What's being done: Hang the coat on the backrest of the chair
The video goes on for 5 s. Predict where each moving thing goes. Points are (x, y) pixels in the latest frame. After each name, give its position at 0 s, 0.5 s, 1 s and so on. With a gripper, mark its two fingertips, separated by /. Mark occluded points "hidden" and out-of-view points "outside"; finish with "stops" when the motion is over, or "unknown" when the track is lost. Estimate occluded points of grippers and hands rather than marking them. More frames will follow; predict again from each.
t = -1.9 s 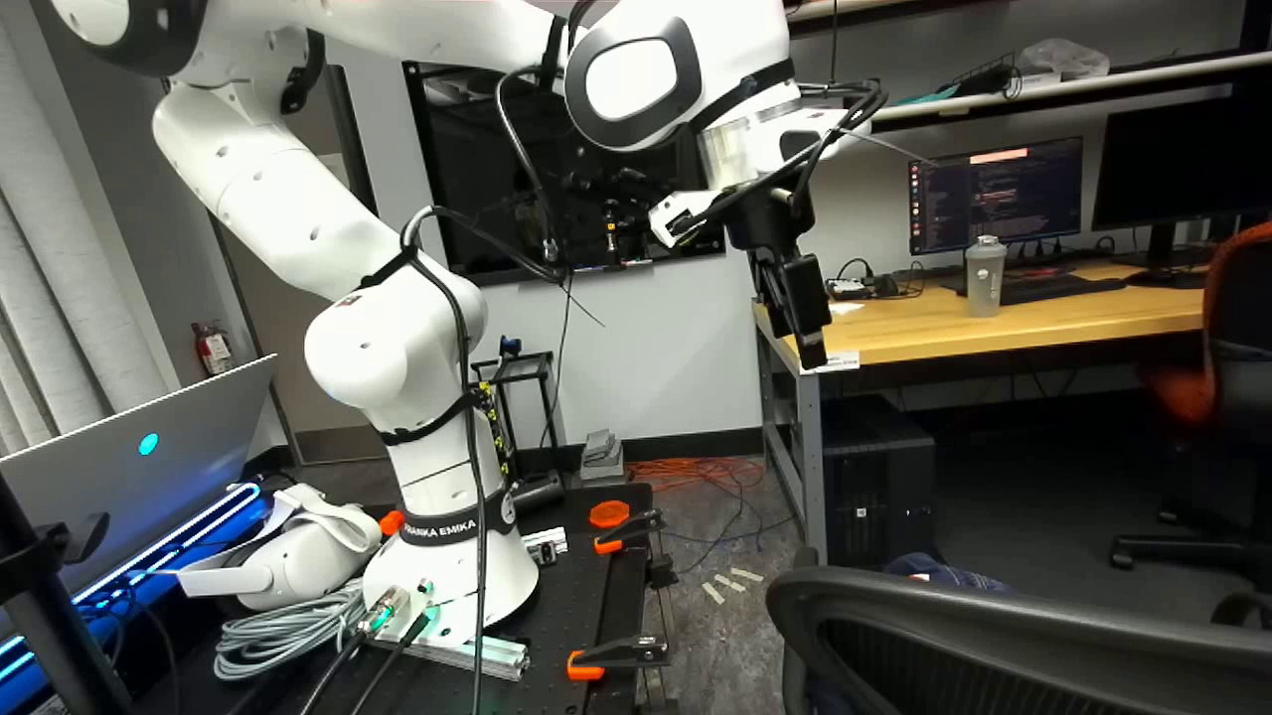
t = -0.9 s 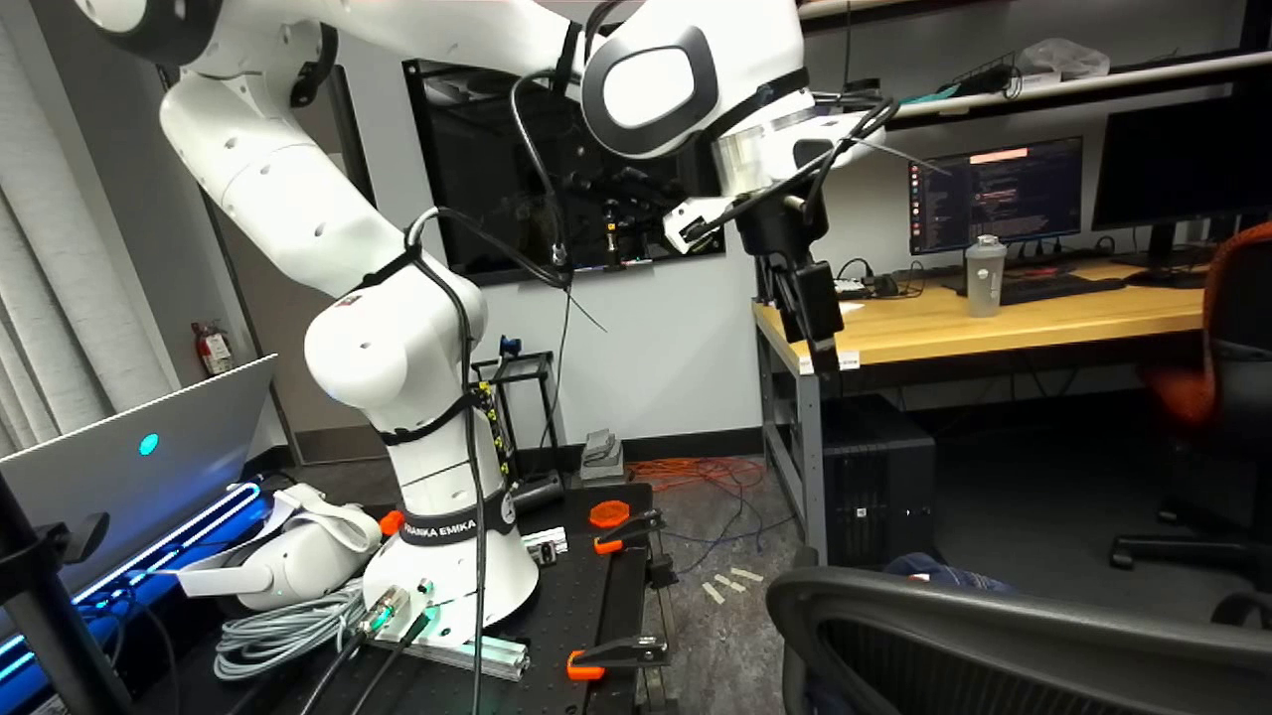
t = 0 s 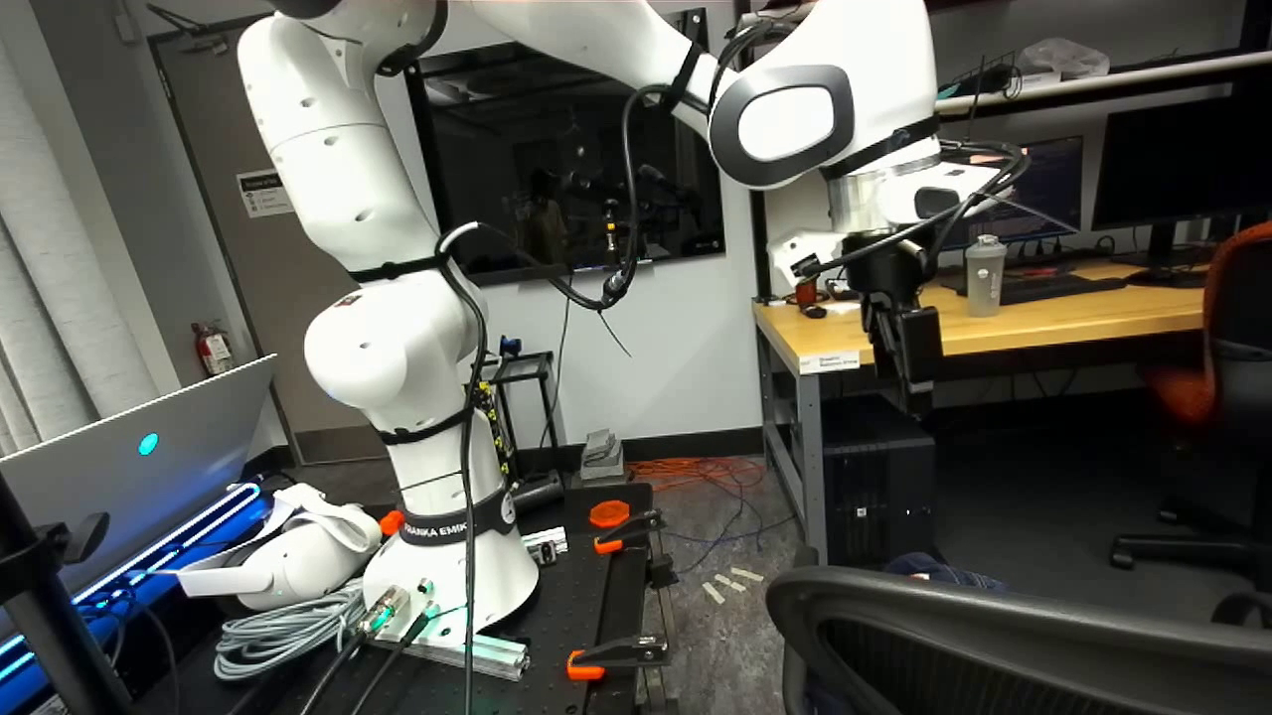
navy coat with grey lining: (966, 648) (966, 648) (966, 648) (966, 648) (966, 648) (966, 648) (966, 648) (968, 649) (982, 644) (1024, 615) (1078, 545)
gripper: (918, 413)/(889, 379) (919, 426)/(893, 390) (940, 473)/(927, 430) (953, 525)/(960, 477) (955, 551)/(972, 507) (981, 599)/(1004, 553) (994, 631)/(1017, 585) (1019, 633)/(1032, 604) (1044, 599)/(1045, 595) (1059, 541)/(1060, 537) (1117, 407)/(1117, 403)

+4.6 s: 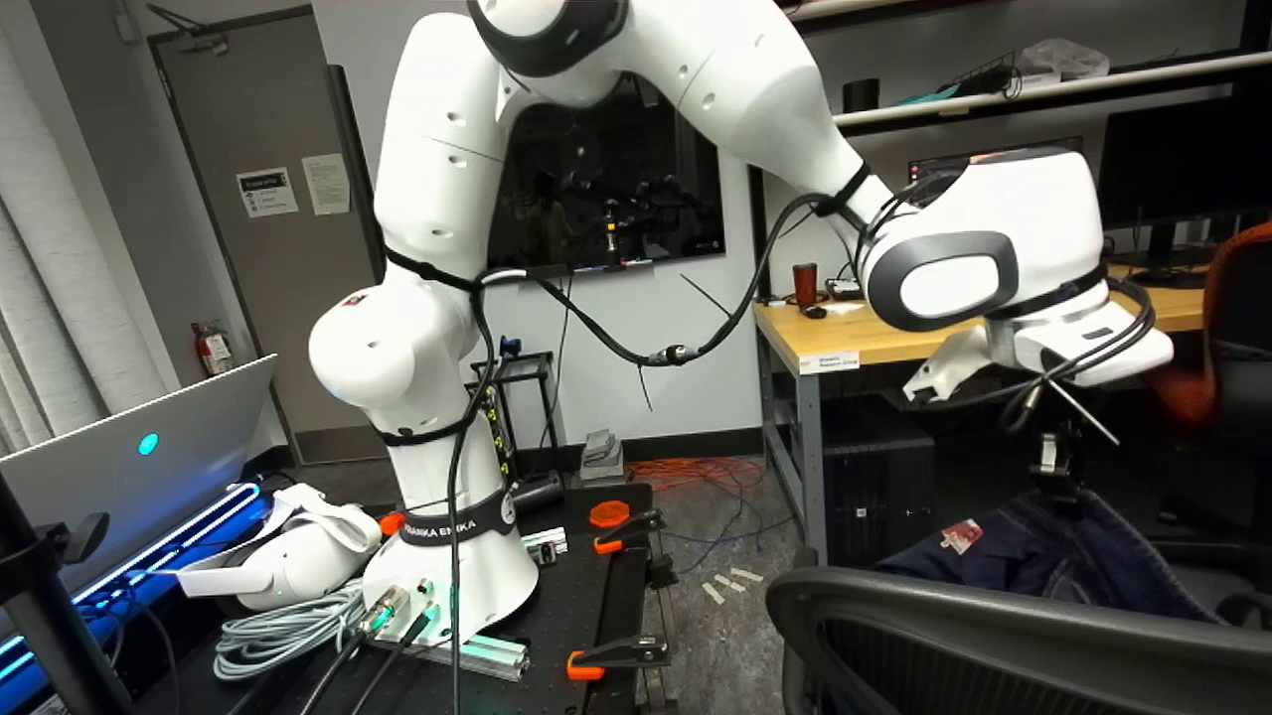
navy coat with grey lining: (1033, 608) (1089, 529) (1109, 467) (1125, 406) (1130, 369) (1123, 354) (1123, 422) (1111, 544) (1103, 540) (1107, 413) (1073, 348)
gripper: (1069, 518)/(1070, 514) (1128, 380)/(1128, 376) (1222, 233)/(1221, 230) (1270, 43)/(1269, 42) outside outside outside outside outside outside outside

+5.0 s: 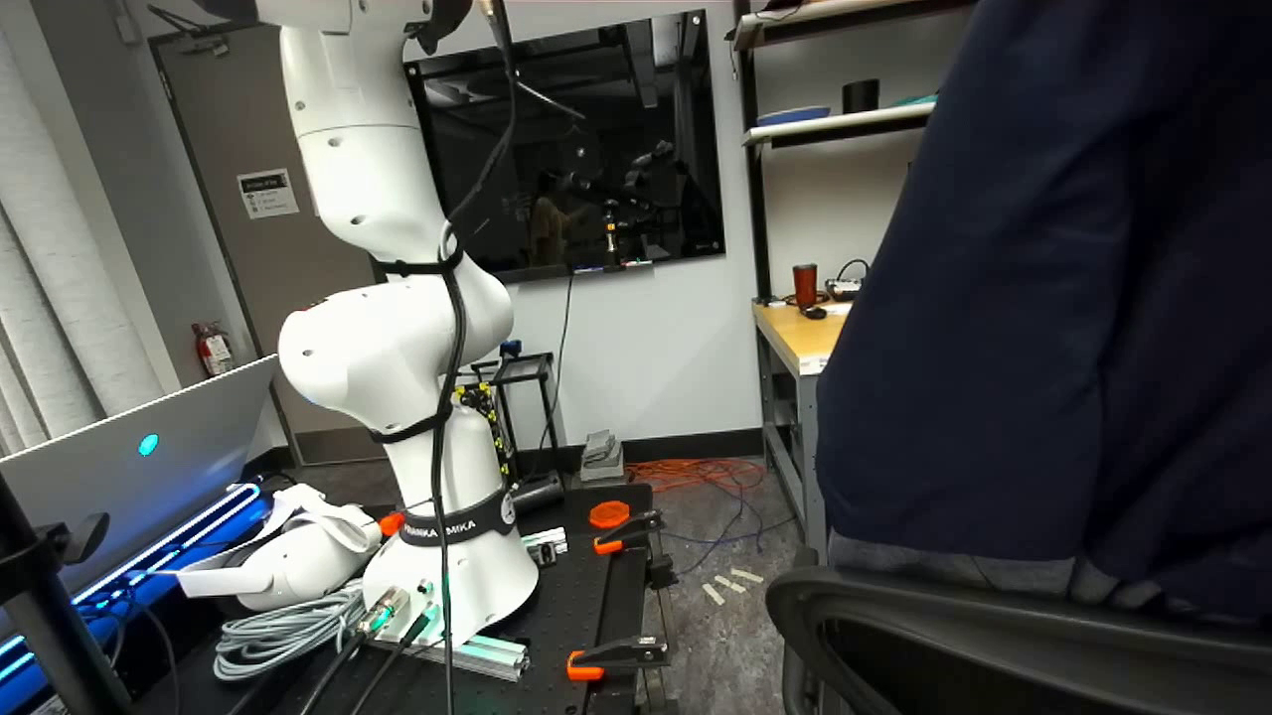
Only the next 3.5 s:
navy coat with grey lining: (1073, 348) (1046, 541) (1035, 600) stops
gripper: outside outside outside outside outside (1034, 337)/(1005, 300) (964, 367)/(931, 339) (947, 380)/(915, 351)

